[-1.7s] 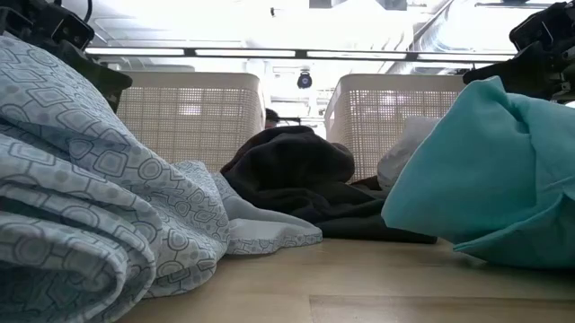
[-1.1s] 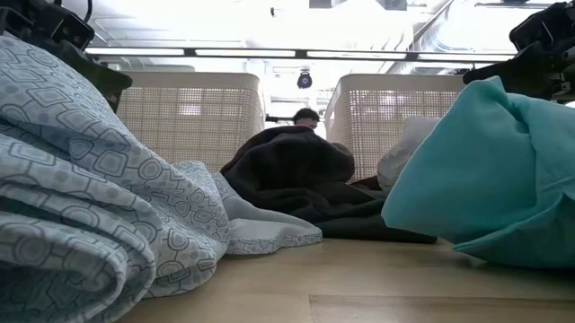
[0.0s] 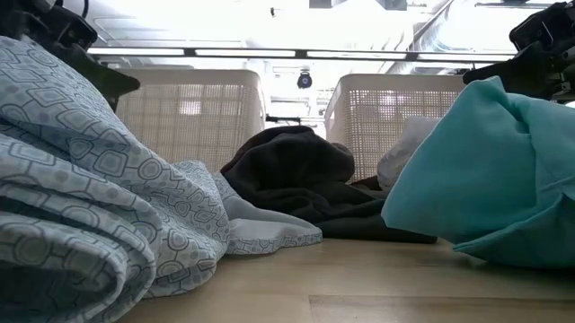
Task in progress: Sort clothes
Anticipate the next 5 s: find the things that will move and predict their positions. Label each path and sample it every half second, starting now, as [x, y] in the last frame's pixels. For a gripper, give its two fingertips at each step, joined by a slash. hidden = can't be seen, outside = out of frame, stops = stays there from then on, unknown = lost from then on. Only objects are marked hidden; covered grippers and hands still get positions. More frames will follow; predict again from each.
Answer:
turquoise garment: [492, 178] [492, 178] [492, 178] [492, 178] [492, 178] [492, 178] [486, 175] [472, 169] [460, 163] hidden hidden
robot's left gripper: [141, 86]/[141, 86] [142, 88]/[142, 88] [142, 88]/[142, 88] [142, 88]/[142, 88] [141, 87]/[141, 87] [142, 88]/[142, 88] [142, 88]/[142, 88] [142, 86]/[142, 86] [143, 82]/[143, 82] [144, 73]/[144, 73] [142, 72]/[142, 72]
robot's right gripper: [465, 77]/[465, 77] [468, 29]/[468, 29] outside outside outside outside outside outside [540, 8]/[539, 11] outside [420, 86]/[421, 86]

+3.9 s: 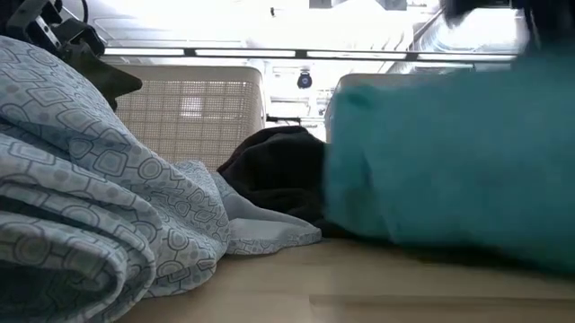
robot's left gripper: [142, 85]/[142, 85] [144, 73]/[144, 73] [143, 72]/[143, 72] [144, 72]/[144, 72] [142, 71]/[142, 71] [129, 1]/[129, 1] outside outside [296, 63]/[304, 50] [368, 81]/[367, 77] [312, 111]/[309, 108]
robot's right gripper: outside outside [417, 54]/[418, 54] [414, 166]/[418, 167] [408, 125]/[422, 127] [368, 56]/[378, 63] [368, 23]/[378, 34] [395, 7]/[401, 20] [409, 0]/[407, 12] outside/[417, 8] outside/[425, 0]

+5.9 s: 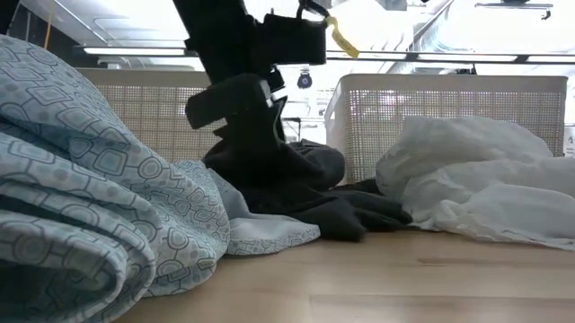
large black garment: [296, 192] [273, 154] [214, 89] [154, 31] hidden hidden hidden hidden hidden hidden hidden
white garment: [481, 181] [476, 182] [476, 182] [476, 182] [476, 182] [476, 182] [476, 182] [476, 182] [476, 182] [465, 188] [447, 189]
robot's left gripper: [286, 167]/[284, 178] [275, 74]/[276, 74] outside outside [185, 57]/[187, 57] [205, 101]/[213, 102] [180, 106]/[192, 109] [190, 55]/[204, 47] [206, 59]/[221, 50] [222, 41]/[236, 27] [224, 37]/[237, 23]
robot's right gripper: outside/[424, 1] outside outside outside outside outside outside/[381, 5] [505, 38]/[500, 53] outside/[564, 126] [479, 205]/[470, 203] [452, 218]/[453, 219]

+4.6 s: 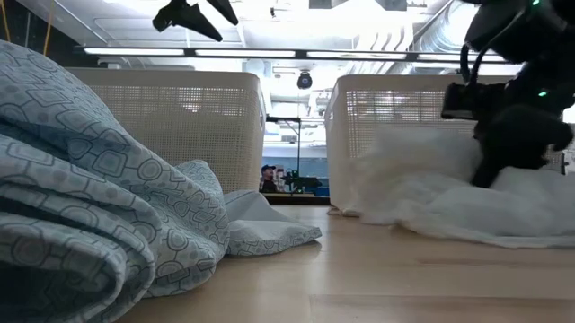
white garment: [456, 189] [445, 189] [357, 43] hidden hidden hidden hidden hidden hidden hidden hidden
small teal-blue cloth: hidden hidden [539, 211] [539, 211] [539, 211] [539, 211] [539, 211] [539, 211] [539, 211] [539, 211] [498, 157]
robot's left gripper: [223, 39]/[237, 24] [225, 36]/[237, 23] [238, 22]/[249, 7] [240, 18]/[252, 2] [240, 16]/outside [240, 16]/outside [240, 17]/outside [238, 20]/[249, 4] [238, 33]/[249, 19] [249, 44]/[261, 28] [249, 44]/[261, 27]
robot's right gripper: [467, 216]/[462, 213] [457, 197]/[457, 198] outside [417, 70]/[418, 70] [458, 143]/[468, 141] [424, 87]/[439, 90] [431, 167]/[450, 169] [404, 58]/[419, 66] outside/[433, 1] [569, 63]/[560, 83] outside

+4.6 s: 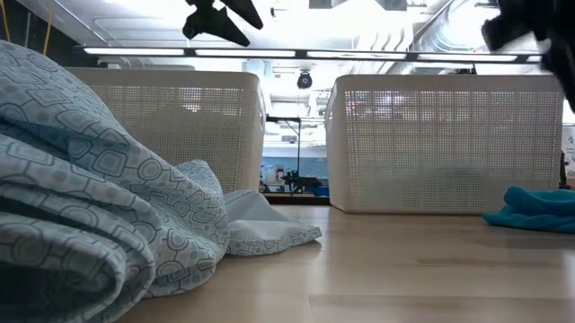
small teal-blue cloth: [539, 211] [488, 144] [437, 76] [406, 36] hidden hidden hidden hidden hidden hidden hidden
black and grey socks: hidden hidden hidden hidden hidden hidden hidden hidden [203, 83] [209, 29] [203, 43]
robot's left gripper: [249, 44]/[261, 28] [249, 44]/[261, 27] [250, 43]/[261, 27] [254, 24]/[265, 4] outside [144, 35]/[160, 10] [87, 166]/[119, 158] [85, 221]/[96, 221] [194, 83]/[195, 82] outside [198, 89]/[198, 89]
robot's right gripper: outside outside [527, 167]/[528, 168] [399, 13]/[399, 13] [439, 132]/[444, 131] [409, 78]/[424, 84] outside/[413, 2] outside/[412, 0] outside outside outside

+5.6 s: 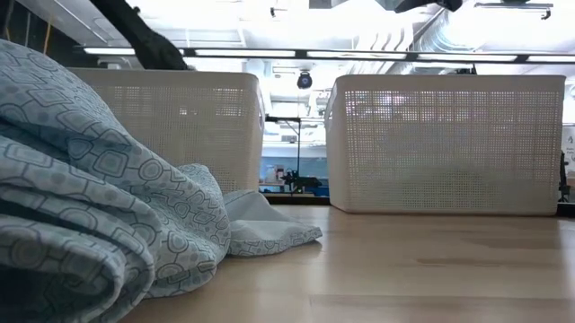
folded dark navy garment: hidden hidden hidden hidden [494, 179] [376, 123] [362, 109] [357, 112] [288, 27] hidden hidden
robot's left gripper: [165, 182]/[168, 183] [184, 98]/[191, 96] [223, 37]/[228, 31] [230, 11]/[232, 1] outside outside [338, 48]/[342, 28] [339, 47]/[339, 45] outside [167, 67]/[168, 67] [184, 165]/[192, 164]
robot's right gripper: outside/[395, 11] outside/[414, 6] outside outside [537, 165]/[539, 166] [364, 53]/[363, 54] [364, 47]/[364, 47] [368, 53]/[367, 56] outside outside outside

